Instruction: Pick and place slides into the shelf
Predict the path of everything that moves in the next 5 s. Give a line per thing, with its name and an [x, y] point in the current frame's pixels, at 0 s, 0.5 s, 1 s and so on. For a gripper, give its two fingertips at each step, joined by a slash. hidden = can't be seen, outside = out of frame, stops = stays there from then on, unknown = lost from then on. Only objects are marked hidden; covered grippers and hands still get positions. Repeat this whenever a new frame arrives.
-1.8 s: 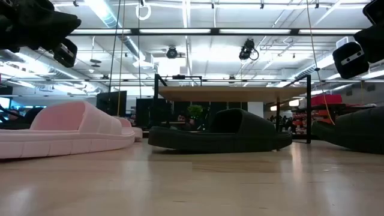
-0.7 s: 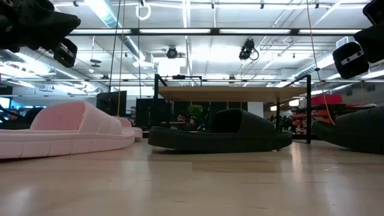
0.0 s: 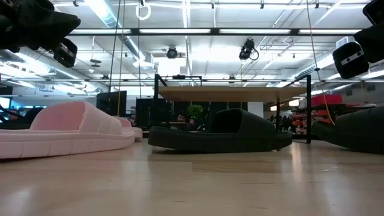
pink slide sandal: [61, 132] [61, 132] [61, 132] [61, 132] [61, 132] [61, 132] [61, 132] [61, 132] [61, 132] [69, 132] [77, 109]
robot's left gripper: [78, 22]/[76, 20] [78, 22]/[76, 20] [78, 23]/[75, 19] [78, 21]/[76, 19] [78, 20]/[76, 18] [85, 5]/[82, 1] [110, 37]/[109, 34] [98, 60]/[92, 57] [72, 95]/[59, 94] [94, 110]/[80, 115] [109, 111]/[104, 114]

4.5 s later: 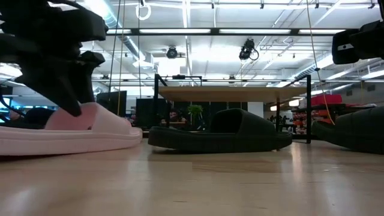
pink slide sandal: [69, 132] [77, 109] [85, 86] [94, 63] [133, 57] [173, 51] [182, 79] [173, 80] stops
wooden shelf with black frame: [231, 105] [231, 105] [231, 105] [231, 105] [231, 105] [231, 105] [230, 105] [222, 105] stops
robot's left gripper: [94, 110]/[80, 115] [109, 111]/[104, 114] [112, 115]/[111, 116] [134, 63]/[134, 63] [173, 7]/[173, 7] [180, 46]/[180, 46] [184, 71]/[184, 72] [177, 76]/[178, 76] [173, 72]/[174, 76] [174, 63]/[174, 70] [161, 23]/[161, 32]
robot's right gripper: [354, 37]/[352, 38] [354, 37]/[352, 38] [354, 37]/[352, 38] [354, 37]/[352, 38] [354, 37]/[352, 38] [354, 37]/[352, 38] [354, 38]/[352, 38] [354, 38]/[352, 38] [354, 38]/[352, 38] [354, 37]/[352, 38] outside

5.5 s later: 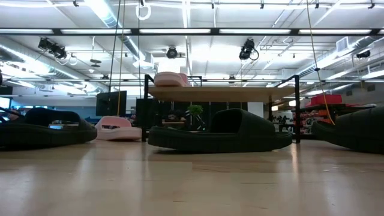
robot's left gripper: outside outside [109, 6]/[114, 7] [99, 72]/[104, 75] [112, 101]/[120, 104] [117, 114]/[122, 119] [112, 111]/[117, 116] [102, 112]/[106, 118] [104, 115]/[104, 116] [104, 112]/[108, 120] [102, 118]/[106, 123]
robot's right gripper: outside [149, 1]/outside [154, 66]/[151, 65] [193, 51]/[182, 58] [252, 99]/[241, 102] [242, 85]/[233, 88] [237, 57]/[229, 61] [237, 58]/[229, 62] [237, 58]/[229, 62] [234, 57]/[226, 61] [234, 57]/[226, 60]

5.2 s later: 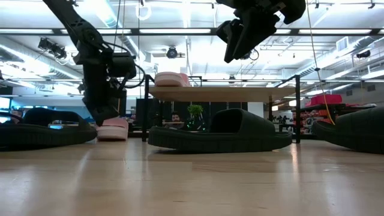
pink slide sandal: [112, 128] [106, 125] [106, 59] [159, 33] [180, 37] [192, 49] [204, 61] [209, 74] [206, 77] [203, 79] [202, 80]
robot's left gripper: [97, 120]/[100, 125] [102, 117]/[102, 118] [105, 59]/[106, 60] [159, 20]/[160, 20] [187, 60]/[187, 61] [194, 62]/[195, 62] [196, 60]/[197, 60] [200, 73]/[203, 73] [197, 75]/[200, 76] [193, 77]/[201, 79] [181, 54]/[189, 59]
robot's right gripper: [234, 57]/[226, 60] [227, 53]/[219, 56] [227, 53]/[221, 57] [275, 68]/[268, 74] [325, 48]/[310, 58] [324, 43]/[309, 52] [322, 43]/[308, 52] [320, 43]/[307, 52] [315, 45]/[302, 53] [312, 46]/[301, 53] [285, 52]/[280, 55]

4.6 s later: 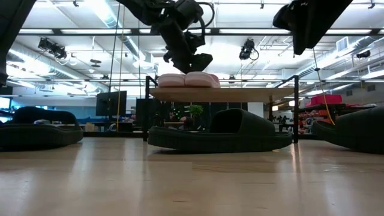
pink slide sandal: [202, 80] [202, 80] [202, 80] [202, 80] [202, 80] [199, 80] [195, 80] stops
wooden shelf with black frame: [221, 106] [221, 106] [221, 106] [221, 106] [221, 106] [218, 106] [213, 106] stops
robot's left gripper: [194, 76]/[202, 78] [176, 50]/[183, 55] [133, 37]/[138, 41] [128, 37]/[131, 40] [120, 39]/[120, 40] [120, 39]/[120, 40] [120, 40]/[120, 40] [121, 39]/[122, 40] [124, 39]/[125, 39] [116, 44]/[117, 44] [135, 71]/[134, 72]
robot's right gripper: [306, 48]/[296, 54] [280, 52]/[277, 54] [251, 51]/[255, 47] [232, 70]/[234, 69] [233, 83]/[233, 83] [220, 96]/[220, 96] [214, 89]/[214, 89] [210, 86]/[210, 86] [210, 83]/[210, 83] [220, 40]/[220, 40] [266, 34]/[266, 34]

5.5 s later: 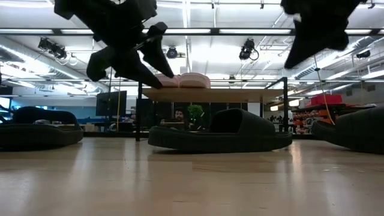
black slide sandal: [220, 134] [220, 134] [223, 134] [224, 134] [241, 133] [241, 130] [239, 128] [228, 108] [210, 62] [209, 15] [229, 50]
robot's left gripper: [173, 76]/[161, 86] [218, 85]/[211, 99] [224, 109]/[215, 123] [228, 108]/[223, 118] [239, 100]/[236, 109] [244, 109]/[242, 121] [250, 105]/[248, 114] [236, 105]/[237, 106] [230, 26]/[230, 27] [205, 10]/[206, 10] [221, 47]/[221, 47]
robot's right gripper: [285, 69]/[285, 69] [282, 99]/[282, 99] [288, 83]/[288, 83] [288, 82]/[288, 82] [288, 83]/[288, 83] [282, 116]/[282, 116] [259, 121]/[259, 121] [269, 87]/[269, 87] [295, 35]/[295, 36] [295, 36]/[295, 37] [286, 42]/[286, 43]

